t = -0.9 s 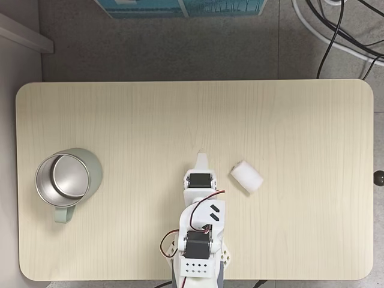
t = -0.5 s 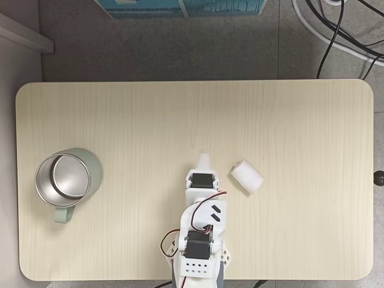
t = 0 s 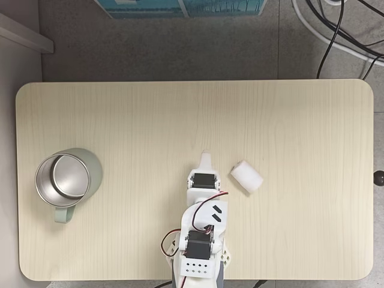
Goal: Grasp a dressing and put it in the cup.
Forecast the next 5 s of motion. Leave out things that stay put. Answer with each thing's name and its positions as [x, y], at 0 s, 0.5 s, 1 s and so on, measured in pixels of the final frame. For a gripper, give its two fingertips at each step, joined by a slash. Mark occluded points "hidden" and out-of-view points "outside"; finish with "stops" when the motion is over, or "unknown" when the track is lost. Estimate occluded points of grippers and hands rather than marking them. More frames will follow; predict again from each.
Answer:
white gauze roll: [247, 176] hidden hidden hidden hidden hidden hidden hidden [147, 154] [70, 188] [72, 183]
white robot gripper: [206, 150]/[206, 155] [228, 149]/[220, 166] [249, 148]/[234, 177] [260, 150]/[242, 184] [256, 158]/[242, 184] [252, 165]/[241, 185] [232, 164]/[227, 178] [189, 149]/[192, 162] [135, 148]/[146, 158] [55, 192]/[76, 198] [43, 190]/[75, 196]

